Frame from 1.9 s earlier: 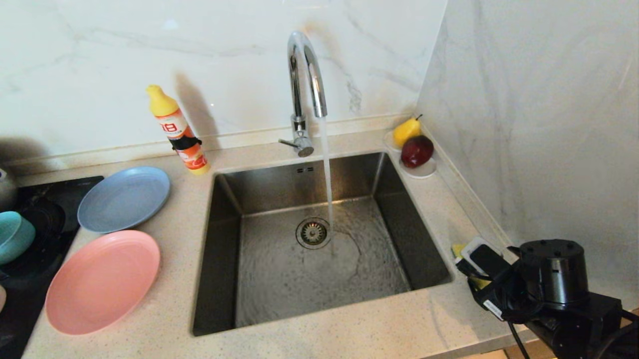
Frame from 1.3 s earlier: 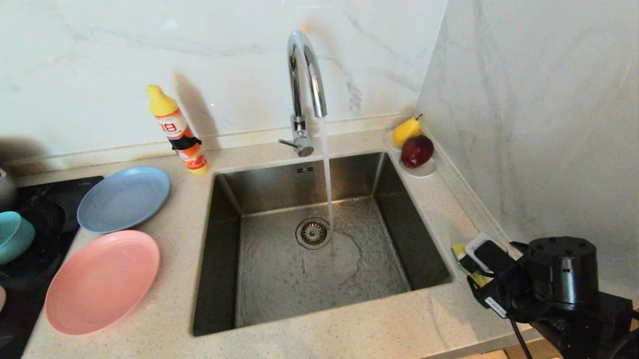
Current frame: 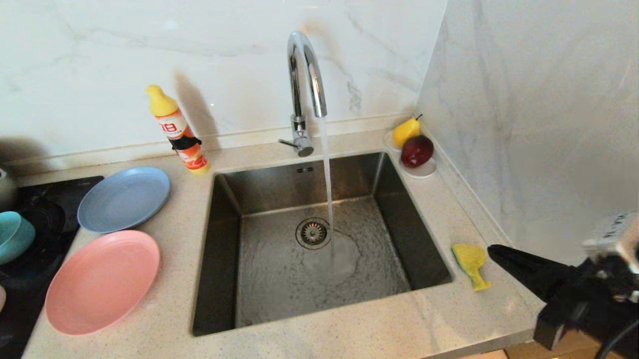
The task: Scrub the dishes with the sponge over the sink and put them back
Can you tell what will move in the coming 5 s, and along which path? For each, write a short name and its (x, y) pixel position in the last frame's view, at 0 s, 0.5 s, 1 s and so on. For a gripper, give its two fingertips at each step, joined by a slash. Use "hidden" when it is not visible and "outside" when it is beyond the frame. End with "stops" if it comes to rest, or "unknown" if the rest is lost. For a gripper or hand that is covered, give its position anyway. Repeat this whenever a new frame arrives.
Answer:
robot's left gripper: outside outside outside outside outside outside outside outside outside outside (75, 188)/(76, 188)
robot's right gripper: (492, 249)/(493, 249) (582, 302)/(583, 300) outside outside outside stops

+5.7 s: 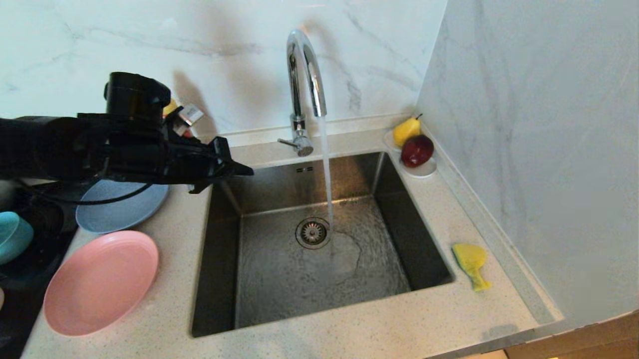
robot's left gripper: (248, 172)/(249, 171) (274, 171)/(274, 170) (286, 153)/(286, 153) (288, 148)/(288, 147) (286, 143)/(286, 143) (283, 139)/(283, 138) (279, 137)/(279, 137) (272, 141)/(272, 141) (220, 148)/(221, 147) (53, 174)/(54, 174) outside

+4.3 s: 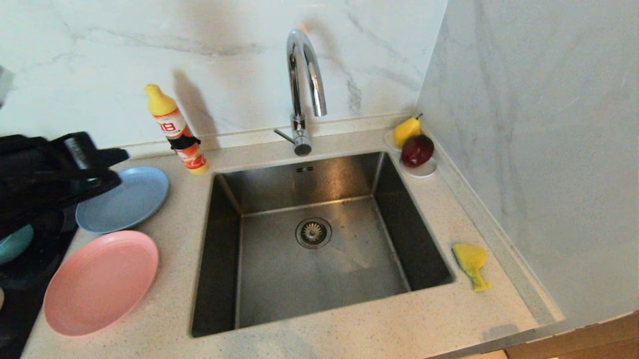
robot's left gripper: (121, 155)/(121, 155) outside outside outside outside outside outside outside (8, 228)/(8, 228) (43, 222)/(58, 213) (65, 222)/(94, 200)

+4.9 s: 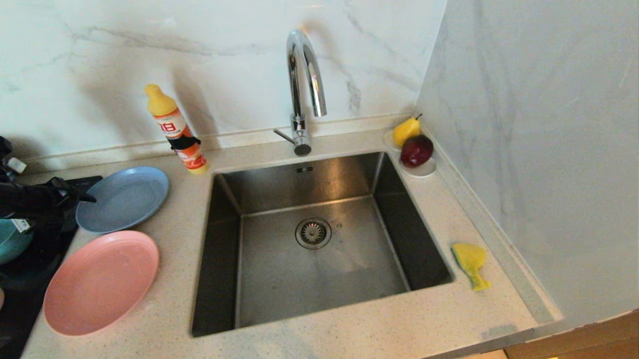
blue plate: (124, 199) (124, 199) (125, 198) (129, 195) (139, 181) (121, 184) (103, 188) (87, 202) (76, 252) (75, 281) (81, 285)
robot's left gripper: (63, 221)/(91, 200) (74, 224)/(105, 197) (85, 216)/(116, 187) (92, 212)/(113, 194) (102, 204)/(102, 203) (89, 195)/(89, 194) (54, 191)/(54, 190) (32, 212)/(33, 212) (1, 264)/(2, 263) (12, 300)/(13, 300) (23, 300)/(24, 300)

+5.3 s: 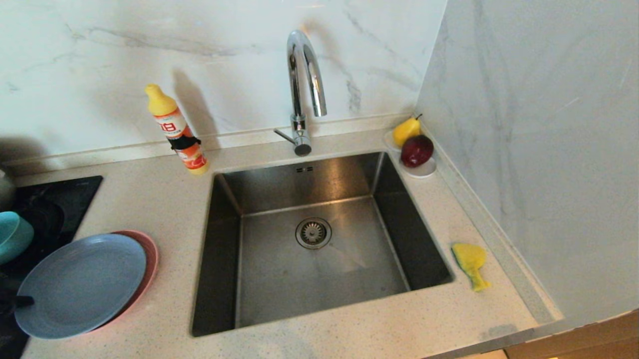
blue plate: (81, 286) (93, 284) stops
robot's left gripper: (25, 306)/(26, 305) (44, 306)/(44, 305) (39, 311)/(50, 302) (4, 295)/(34, 270) outside outside outside outside outside outside/(2, 312) outside

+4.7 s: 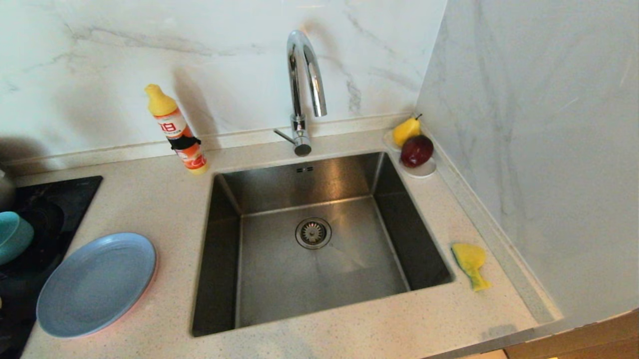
pink bowl: (1, 298) hidden hidden (2, 286) (46, 270) (78, 259) (94, 253) stops
robot's left gripper: outside outside outside outside (71, 249)/(71, 249) (112, 241)/(112, 240) (124, 244)/(125, 244) (114, 247)/(134, 242) (87, 231)/(130, 214) (43, 217)/(79, 201) (24, 208)/(25, 208)

